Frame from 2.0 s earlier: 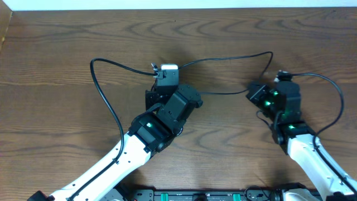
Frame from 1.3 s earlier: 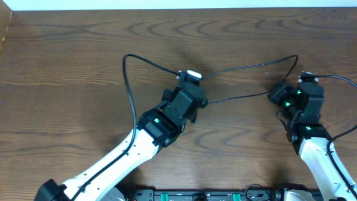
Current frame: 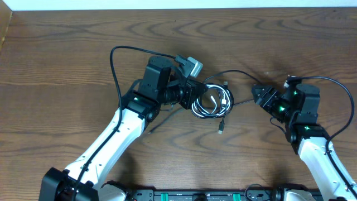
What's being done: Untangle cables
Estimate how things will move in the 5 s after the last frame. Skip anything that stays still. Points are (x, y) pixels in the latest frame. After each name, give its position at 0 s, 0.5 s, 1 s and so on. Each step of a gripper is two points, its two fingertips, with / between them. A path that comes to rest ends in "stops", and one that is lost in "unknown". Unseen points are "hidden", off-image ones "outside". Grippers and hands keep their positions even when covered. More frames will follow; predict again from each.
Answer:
white cable: (213, 102) (212, 96) (212, 94) (212, 92) (213, 88) (215, 86) (217, 86) (216, 85) (212, 83) (207, 84) (207, 87)
black cable: (210, 100) (208, 94) (207, 93) (207, 92) (209, 89) (210, 89) (210, 89) (209, 89) (205, 87) (200, 88) (199, 90)
robot's left gripper: (207, 87)/(208, 88) (202, 82)/(203, 82) (203, 82)/(204, 82) (191, 87)/(208, 85) (183, 94)/(199, 92) (191, 95)/(200, 93) (203, 89)/(204, 89) (191, 77)/(200, 75) (190, 81)/(202, 83) (197, 83)/(202, 84) (197, 82)/(198, 83)
robot's right gripper: (253, 88)/(264, 96) (236, 95)/(245, 102) (220, 96)/(228, 98) (223, 96)/(223, 96) (224, 93)/(224, 93) (224, 92)/(224, 92) (225, 92)/(225, 92) (225, 92)/(225, 92) (221, 88)/(221, 88) (217, 89)/(217, 89) (220, 96)/(220, 96)

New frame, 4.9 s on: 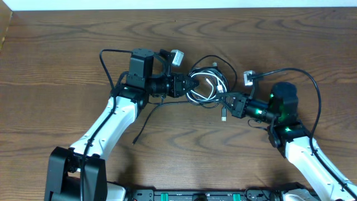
white cable: (207, 87) (208, 89) (201, 85) (192, 83) (203, 92) (210, 98) (214, 97) (214, 91) (212, 89) stops
black cable: (199, 90) (199, 91) (196, 89) (186, 88) (195, 94) (201, 98) (203, 97) (202, 95) stops
robot's left gripper: (197, 82)/(198, 82) (198, 84)/(198, 84) (192, 79)/(193, 79) (185, 77)/(186, 77) (196, 84)/(197, 84) (210, 93)/(211, 94) (215, 93)/(216, 95) (213, 94)/(215, 96) (213, 94)/(213, 95) (215, 95)/(216, 96) (224, 96)/(224, 97)
robot's right gripper: (219, 96)/(219, 96) (227, 95)/(227, 95) (242, 95)/(246, 97) (241, 93)/(255, 98) (221, 84)/(228, 86) (218, 85)/(221, 90) (223, 90)/(223, 90) (225, 87)/(227, 89) (220, 89)/(223, 92) (218, 89)/(220, 93) (222, 94)/(222, 94)

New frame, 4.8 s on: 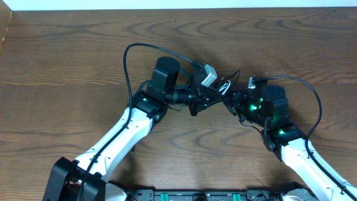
white cable: (220, 89) (194, 81) (193, 78) (206, 84) (214, 93) (215, 95) (211, 92) (216, 92) (229, 94) (209, 95) (204, 101)
black cable: (209, 94) (190, 89) (188, 86) (197, 91) (204, 97) (205, 99) (202, 98) (203, 99) (214, 105) (203, 104) (200, 106)
robot's left gripper: (225, 97)/(225, 98) (194, 83)/(195, 83) (187, 79)/(188, 80) (202, 83)/(202, 84) (215, 95)/(215, 96) (215, 92)/(215, 93) (187, 82)/(188, 82) (174, 82)/(180, 82) (167, 81)/(189, 80) (169, 74)/(191, 75) (168, 75)/(189, 74)
robot's right gripper: (219, 93)/(219, 93) (241, 92)/(241, 92) (255, 84)/(258, 86) (230, 91)/(236, 95) (216, 89)/(220, 94) (220, 92)/(220, 92) (226, 92)/(226, 92) (234, 94)/(234, 94) (240, 93)/(240, 93) (217, 96)/(217, 96) (223, 100)/(231, 98)

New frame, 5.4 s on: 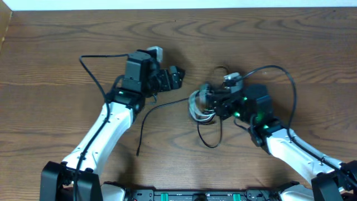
white cable: (200, 105) (193, 103) (194, 103) (194, 103) (195, 103) (195, 103) (196, 103) (195, 99) (207, 95) (216, 95) (205, 101)
black cable: (197, 108) (190, 104) (190, 104) (191, 104) (191, 104) (192, 104) (192, 104) (192, 103) (201, 102) (207, 105) (199, 107)
robot's left gripper: (161, 74)/(183, 71) (157, 78)/(175, 74) (168, 91)/(181, 90) (166, 99)/(178, 98) (177, 92)/(188, 92) (182, 93)/(184, 93) (187, 90)/(188, 90) (198, 84)/(199, 84) (221, 78)/(221, 79) (221, 75)/(221, 75) (203, 65)/(204, 66)
robot's right gripper: (206, 97)/(214, 93) (209, 93)/(222, 88) (214, 97)/(227, 94) (214, 96)/(229, 94) (213, 97)/(229, 94) (213, 97)/(229, 94) (212, 97)/(225, 97) (210, 97)/(219, 102) (212, 97)/(220, 103) (224, 100)/(232, 105) (213, 97)/(218, 99)

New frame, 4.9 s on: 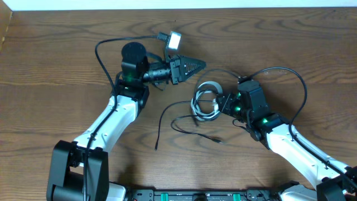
white cable: (206, 101) (202, 102) (202, 102) (202, 102) (202, 102) (202, 102) (203, 101) (204, 100) (209, 98) (216, 94) (218, 92)
black cable: (200, 107) (198, 108) (199, 108) (199, 108) (199, 108) (199, 108) (199, 108) (200, 107) (202, 104) (206, 103) (207, 101)
robot's left gripper: (205, 64)/(205, 65) (188, 80)/(190, 78) (188, 98)/(200, 97) (187, 102)/(201, 105) (187, 106)/(211, 103) (192, 109)/(213, 98) (202, 121)/(210, 103) (201, 115)/(202, 114) (196, 102)/(196, 101) (206, 97)/(207, 96) (206, 94)/(207, 94)
robot's right gripper: (217, 97)/(224, 100) (210, 101)/(218, 103) (222, 102)/(233, 105) (233, 100)/(244, 104) (230, 100)/(241, 103) (232, 99)/(243, 103) (240, 100)/(250, 104) (241, 103)/(251, 107) (231, 104)/(238, 106) (223, 101)/(228, 102) (226, 101)/(237, 104)

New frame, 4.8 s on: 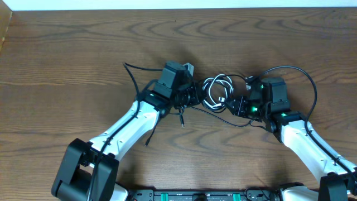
white cable: (218, 93) (218, 92) (216, 91) (216, 92) (216, 92) (212, 90) (213, 91) (215, 92) (217, 94) (212, 95) (203, 99)
black cable: (207, 102) (206, 101) (205, 100) (205, 101) (205, 101) (203, 99) (202, 100) (204, 101) (205, 103) (202, 105) (197, 105)
robot's left gripper: (206, 95)/(207, 94) (205, 93)/(206, 93) (204, 92)/(205, 92) (204, 92)/(205, 92) (205, 93)/(205, 92) (200, 90)/(201, 90) (201, 91)/(202, 90) (204, 91)/(205, 91) (206, 92)/(207, 92) (194, 98)/(194, 97) (191, 99)/(193, 99)
robot's right gripper: (226, 102)/(231, 104) (224, 99)/(243, 106) (225, 104)/(245, 112) (225, 103)/(245, 111) (227, 101)/(237, 104) (230, 98)/(235, 102) (225, 94)/(231, 100) (225, 94)/(231, 100) (228, 98)/(228, 98) (230, 99)/(230, 99) (226, 97)/(226, 97)

